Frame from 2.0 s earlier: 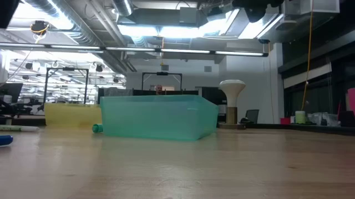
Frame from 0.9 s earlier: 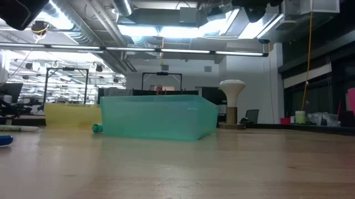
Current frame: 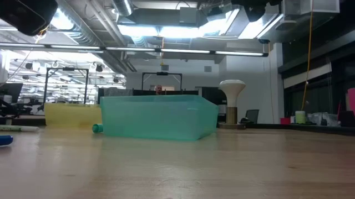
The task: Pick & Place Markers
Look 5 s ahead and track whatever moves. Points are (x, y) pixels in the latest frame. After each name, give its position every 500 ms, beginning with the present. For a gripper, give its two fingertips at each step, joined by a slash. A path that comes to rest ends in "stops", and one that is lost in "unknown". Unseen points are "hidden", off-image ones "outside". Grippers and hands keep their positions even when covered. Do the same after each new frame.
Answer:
blue marker: (4, 140) (4, 140) (4, 140) (4, 140) (4, 140) (4, 140) (3, 140) (3, 140) (3, 140) (1, 133) (34, 74)
robot's left gripper: outside outside outside outside outside outside outside outside outside outside (40, 80)/(43, 78)

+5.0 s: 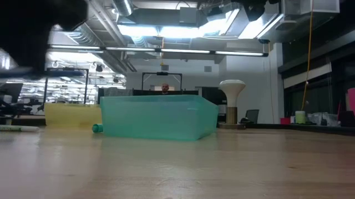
blue marker: (34, 74) hidden hidden hidden (165, 6) (144, 31) hidden hidden hidden hidden hidden
robot's left gripper: (40, 80)/(43, 78) (145, 12)/(146, 10) outside outside outside (145, 34)/(146, 33) (126, 52)/(127, 52) (122, 75)/(123, 74) (116, 97)/(117, 97) (113, 105)/(114, 105) (108, 105)/(111, 105)

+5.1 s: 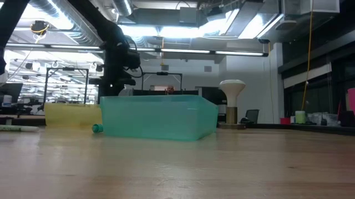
robot's left gripper: (107, 105)/(110, 105) (106, 97)/(110, 97) (110, 70)/(114, 69) (98, 56)/(100, 54) (76, 56)/(74, 51) (44, 79)/(54, 79) (16, 99)/(15, 99) (17, 117)/(8, 119) (7, 128)/outside outside outside

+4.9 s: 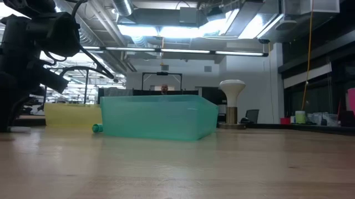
white and light green marker: (11, 129) (8, 129) (38, 127) (67, 126) (83, 125) (83, 125) (83, 125) (83, 125) (82, 126) (80, 126) (69, 126)
robot's left gripper: outside (13, 125)/(13, 125) (25, 121)/(25, 121) (59, 109)/(59, 109) (80, 109)/(78, 110) (96, 113)/(95, 115) (97, 119)/(95, 122) (97, 120)/(94, 122) (98, 121)/(96, 122) (94, 128)/(92, 129) (91, 128)/(89, 129)

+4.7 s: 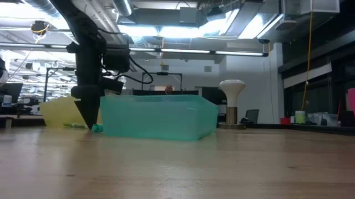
white and light green marker: (79, 126) (62, 126) (45, 126) (28, 128) (12, 130) (5, 130) (4, 130) (4, 130) (4, 130) hidden hidden
robot's left gripper: (93, 128)/(91, 129) (92, 125)/(90, 126) (102, 100)/(110, 98) (70, 94)/(69, 92) (48, 89)/(39, 89) (22, 88)/outside (6, 104)/outside outside outside outside outside

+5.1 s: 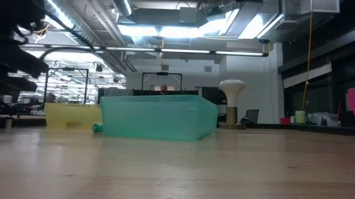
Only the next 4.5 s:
robot's left gripper: outside outside (45, 74)/(45, 74) (80, 48)/(79, 43) (92, 85)/(102, 76) (82, 90)/(92, 86) (97, 91)/(108, 86) (92, 115)/(106, 113) (102, 116)/(116, 113) (102, 120)/(116, 118)

